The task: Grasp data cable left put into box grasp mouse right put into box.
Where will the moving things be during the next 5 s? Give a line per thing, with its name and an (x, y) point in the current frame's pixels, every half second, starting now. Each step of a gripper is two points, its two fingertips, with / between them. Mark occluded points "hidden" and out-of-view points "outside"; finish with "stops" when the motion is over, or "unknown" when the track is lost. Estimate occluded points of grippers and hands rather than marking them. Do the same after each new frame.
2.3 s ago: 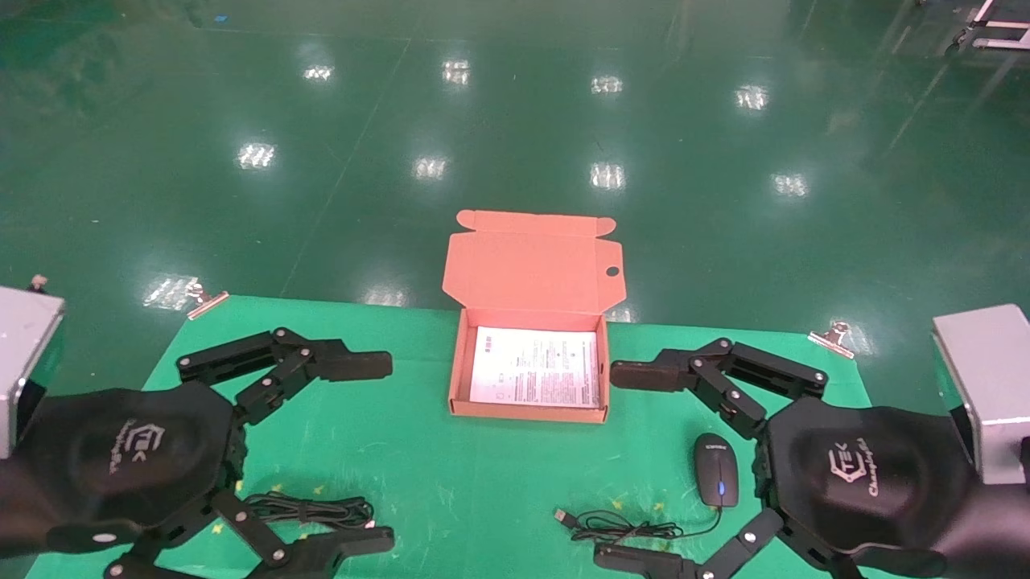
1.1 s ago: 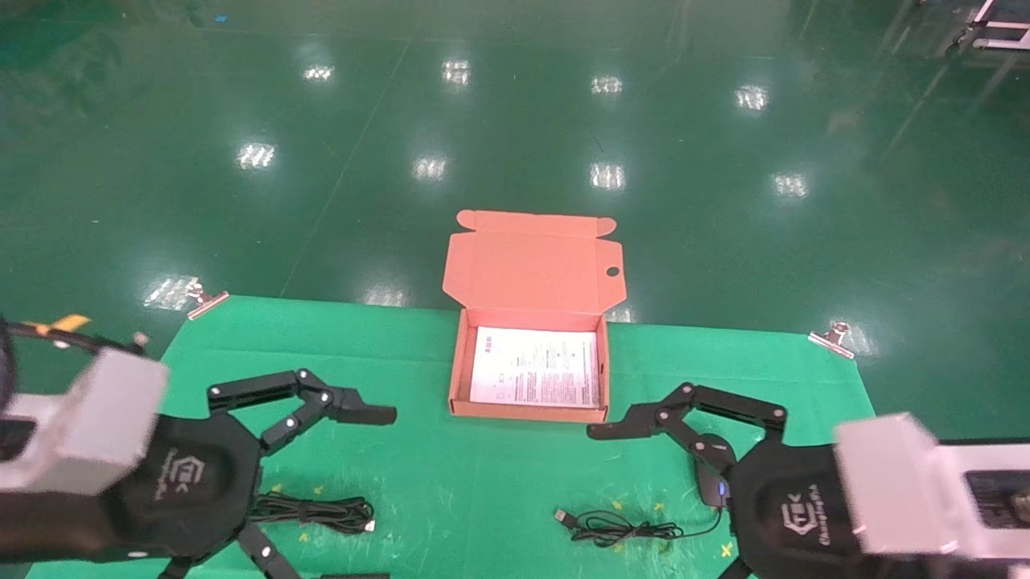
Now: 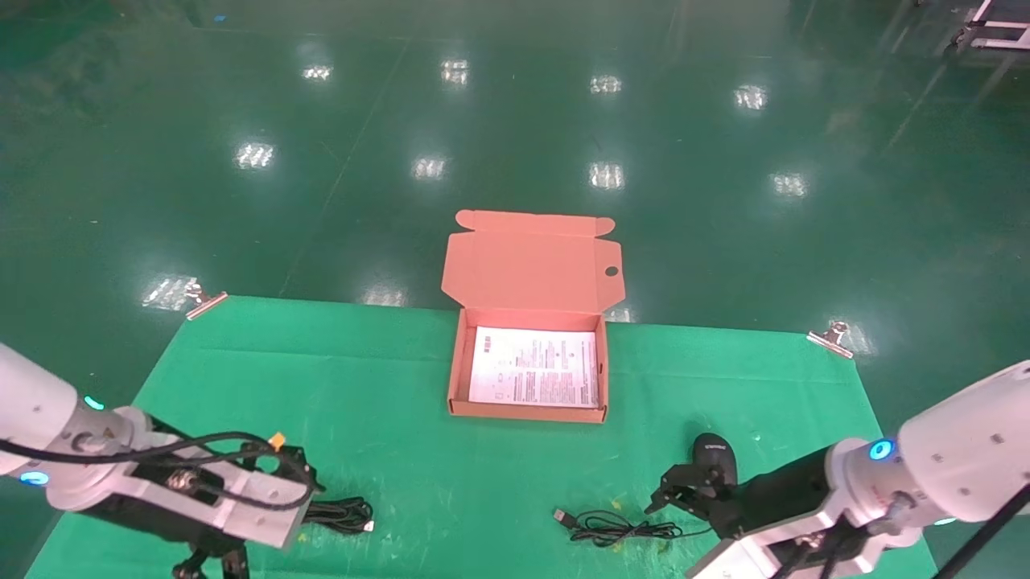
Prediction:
black coiled data cable: (311, 511) (311, 511) (311, 511) (311, 511) (311, 511) (311, 511) (311, 511) (312, 510) (299, 501) (299, 367) (338, 212)
black wired mouse: (715, 471) (715, 471) (715, 471) (715, 471) (715, 471) (715, 471) (715, 471) (715, 471) (713, 469) (694, 395) (615, 231)
robot's left gripper: outside/(320, 510) (286, 561)/(311, 487) (292, 554)/(308, 485) (285, 553)/(301, 487) (281, 552)/(296, 487) (281, 552)/(295, 489) (285, 546)/(297, 495) (291, 534)/(296, 508) (291, 511)/(293, 502) (284, 384)/(286, 376) (318, 224)/(318, 217)
robot's right gripper: outside/(658, 522) (688, 576)/(649, 506) outside/(634, 513) (651, 573)/(629, 505) (661, 565)/(639, 501) (663, 565)/(642, 503) (659, 559)/(642, 509) (652, 546)/(643, 520) (652, 517)/(650, 510) (673, 353)/(673, 349) (591, 158)/(592, 153)

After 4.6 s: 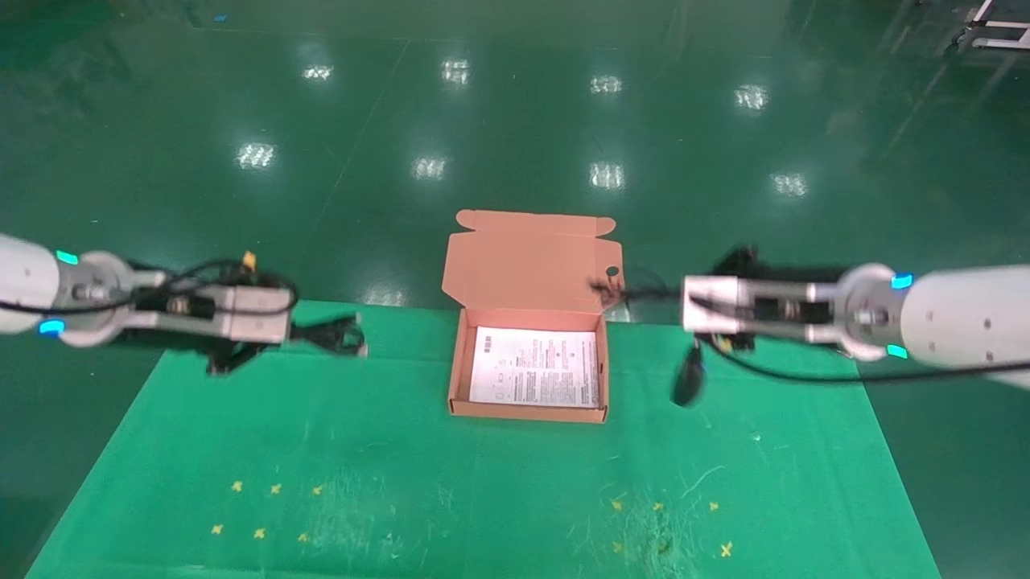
black coiled data cable: (299, 335) (348, 182) (359, 158) (358, 162) (330, 195) (314, 214) (314, 214) (314, 215) (351, 232) (437, 285) (502, 335)
black wired mouse: (689, 376) (597, 195) (538, 177) (508, 200) (506, 267) (499, 320) (498, 358) (505, 386) stops
robot's left gripper: (287, 349)/(289, 341) (325, 202)/(325, 194) (350, 142)/(350, 134) (340, 168)/(340, 161) (306, 213)/(306, 205) (286, 225)/(286, 218) (285, 226)/(285, 218) (291, 228)/(291, 221) (356, 252)/(357, 246) (428, 291)/(429, 285) (480, 334)/(481, 328)
robot's right gripper: (667, 310)/(667, 305) (569, 131)/(570, 126) (487, 65)/(487, 60) (473, 92)/(473, 87) (474, 178)/(475, 173) (462, 262)/(462, 258) (489, 322)/(489, 318) (520, 354)/(521, 350) (538, 365)/(540, 356) (594, 355)/(599, 333) (654, 343)/(665, 300)

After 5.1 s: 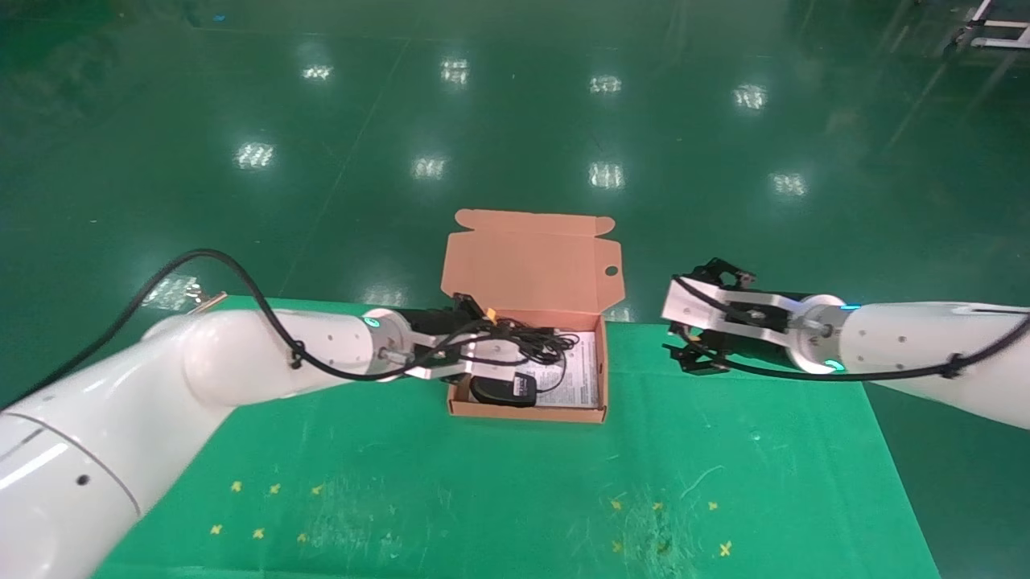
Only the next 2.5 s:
black coiled data cable: (513, 343) (533, 359) stops
robot's left gripper: (487, 341)/(488, 335) (512, 356)/(514, 350) (519, 357)/(520, 349) (507, 321)/(510, 301) (484, 247)/(482, 201) (491, 305)/(473, 246)
robot's right gripper: (662, 341)/(674, 294) (690, 322)/(708, 261) (698, 317)/(716, 255) (704, 294)/(724, 229) (715, 271)/(735, 202) (679, 342)/(702, 278)

